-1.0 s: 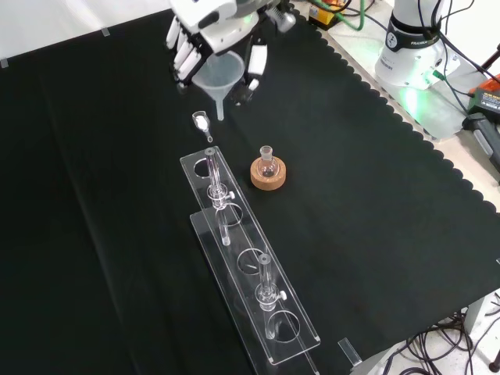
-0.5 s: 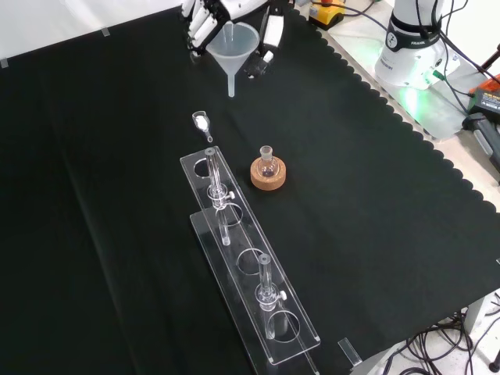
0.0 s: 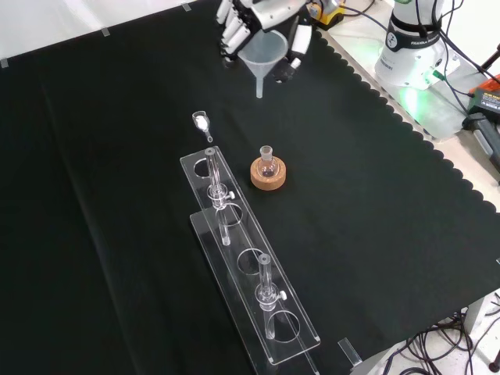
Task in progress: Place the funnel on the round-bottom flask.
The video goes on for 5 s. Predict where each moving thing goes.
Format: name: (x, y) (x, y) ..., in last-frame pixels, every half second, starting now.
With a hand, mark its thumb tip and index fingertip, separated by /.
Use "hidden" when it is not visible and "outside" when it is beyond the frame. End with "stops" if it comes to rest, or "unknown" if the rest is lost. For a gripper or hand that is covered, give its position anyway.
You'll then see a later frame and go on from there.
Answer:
translucent plastic funnel: (262, 55) (280, 71) (280, 86) (275, 100) (272, 110) (270, 117) (268, 122) (267, 123) (265, 127) (263, 131) (261, 132)
white five-fingered robot hand: (278, 79)/(228, 64) (294, 94)/(248, 79) (294, 107)/(249, 94) (289, 121)/(246, 109) (287, 130)/(244, 119) (286, 137)/(242, 126) (282, 143)/(240, 131) (281, 145)/(239, 133) (278, 148)/(235, 135) (277, 151)/(233, 140) (279, 150)/(233, 141)

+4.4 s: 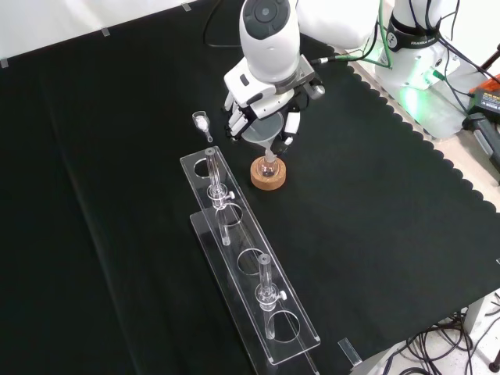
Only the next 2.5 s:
white five-fingered robot hand: (277, 152)/(234, 140) (279, 150)/(233, 141) (281, 148)/(233, 141) (284, 147)/(232, 142) (288, 133)/(234, 124) (293, 118)/(236, 105)

